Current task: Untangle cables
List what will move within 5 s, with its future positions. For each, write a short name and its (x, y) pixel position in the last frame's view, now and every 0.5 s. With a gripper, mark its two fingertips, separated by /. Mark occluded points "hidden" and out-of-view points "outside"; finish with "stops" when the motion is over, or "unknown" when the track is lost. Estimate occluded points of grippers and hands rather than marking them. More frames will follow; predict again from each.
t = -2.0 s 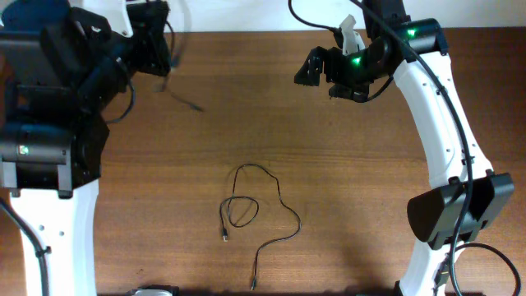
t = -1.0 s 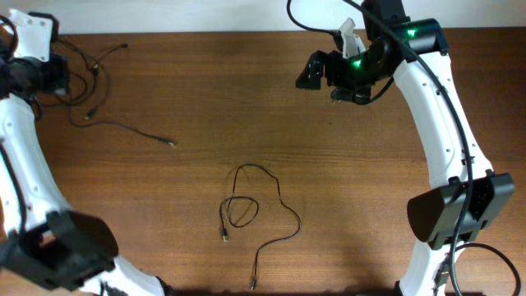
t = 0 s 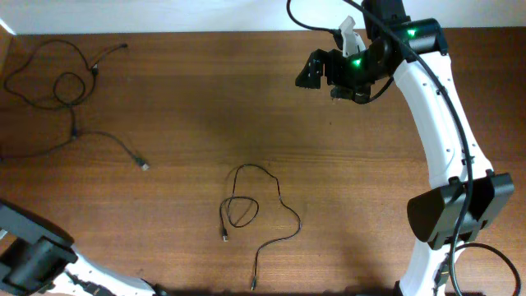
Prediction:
thick black USB cable: (67, 138) (44, 152) (45, 157) (43, 158) (43, 158) (43, 158) (44, 152) (46, 143) (50, 136) (54, 135) (61, 127)
robot's left gripper: outside outside outside/(7, 154) outside (32, 159)/(53, 131) (54, 175)/(74, 142) (76, 169)/(83, 158) (65, 123)/(65, 123) (70, 108)/(70, 108) (46, 153)/(61, 118) (31, 131)/(42, 97)
robot's right gripper: (297, 82)/(330, 93) (297, 83)/(330, 93) (298, 83)/(330, 94) (298, 84)/(330, 95) (297, 83)/(330, 93) (297, 81)/(330, 91) (297, 82)/(330, 93) (297, 83)/(330, 93) (298, 84)/(330, 95) (306, 91)/(342, 101) (310, 92)/(347, 101)

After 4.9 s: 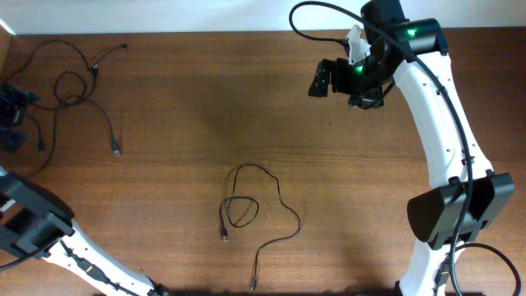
thick black USB cable: (61, 127) (60, 127) (58, 126) (52, 123) (44, 118) (36, 113) (31, 120) (32, 137) (31, 143) (28, 147) (26, 150)
robot's left gripper: (31, 133)/(42, 98) (55, 131)/(73, 104) (88, 132)/(114, 114) (110, 124)/(110, 124) (50, 132)/(50, 132) (43, 148)/(47, 146) (35, 174)/(60, 163) (23, 154)/(44, 137) (16, 111)/(16, 111) (41, 161)/(41, 161) (19, 187)/(19, 187)

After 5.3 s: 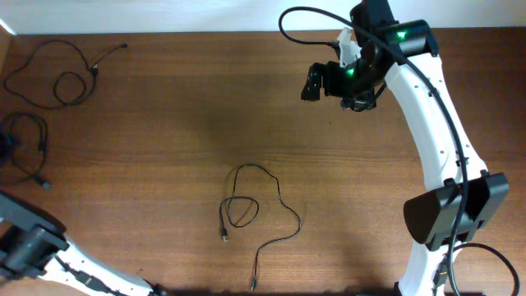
thin black USB cable: (257, 215) (257, 215) (257, 215) (257, 215) (258, 215) (257, 216) (256, 216) (230, 134) (165, 151) (109, 169) (92, 186)
robot's left gripper: (22, 139)/(22, 139) (113, 102)/(131, 84) (213, 123)/(245, 126) (253, 173)/(287, 182) (270, 189)/(309, 185) (281, 198)/(293, 196) (278, 198)/(278, 198) (190, 116)/(190, 116) (82, 141)/(82, 141) (82, 138)/(82, 138) (55, 162)/(55, 162)
robot's right gripper: (303, 96)/(340, 103) (302, 96)/(339, 103) (313, 96)/(350, 105) (357, 91)/(393, 108) (358, 92)/(394, 110) (358, 93)/(394, 110) (358, 93)/(394, 110) (358, 93)/(394, 110) (358, 91)/(394, 108) stops

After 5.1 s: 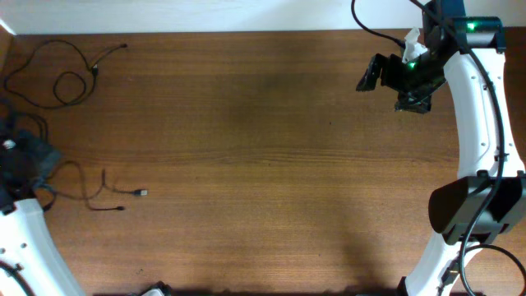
thin black USB cable: (89, 189) (55, 213) (45, 227) (35, 230) (30, 232) (26, 235) (25, 235) hidden (23, 234) (25, 238) (25, 238)
robot's left gripper: (32, 168)/(32, 168) outside outside outside outside/(7, 228) outside outside (2, 219)/(2, 219) outside (73, 85)/(81, 54) (170, 118)/(210, 107)
robot's right gripper: (358, 88)/(393, 105) (352, 88)/(388, 104) (353, 87)/(389, 103) (353, 87)/(390, 101) (353, 87)/(389, 101) (353, 87)/(389, 101) (353, 87)/(390, 102) (353, 87)/(390, 102) (353, 87)/(390, 102) (345, 103)/(383, 117) (363, 112)/(407, 120)

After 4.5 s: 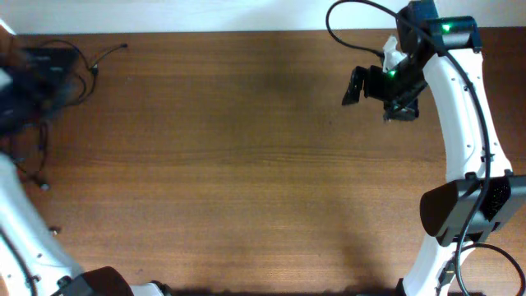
robot's left gripper: (73, 85)/(81, 54) (170, 118)/(210, 107) (192, 123)/(236, 123) stops
robot's right gripper: (345, 103)/(383, 117) (363, 112)/(407, 120) (386, 159)/(435, 163) (378, 176)/(425, 181) (378, 176)/(425, 181) (380, 163)/(427, 167) (388, 178)/(434, 176) (381, 176)/(425, 171) (374, 179)/(417, 172) stops

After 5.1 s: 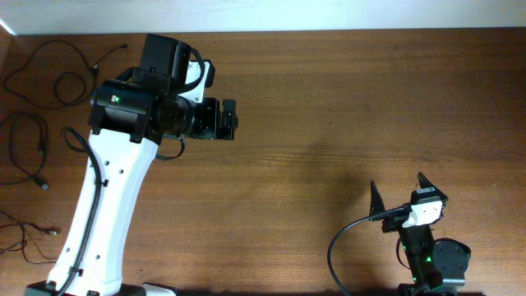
robot's left gripper: (191, 123)/(235, 123) (191, 123)/(235, 123) (191, 123)/(235, 123) (191, 123)/(235, 123) (191, 123)/(235, 123) (188, 132)/(233, 132) (171, 157)/(215, 159) (151, 200)/(195, 201) (146, 176)/(191, 179) (139, 179)/(184, 179) (139, 181)/(184, 180)
robot's right gripper: (373, 182)/(417, 174) (373, 182)/(417, 174) (378, 180)/(423, 175) (388, 177)/(433, 178) stops

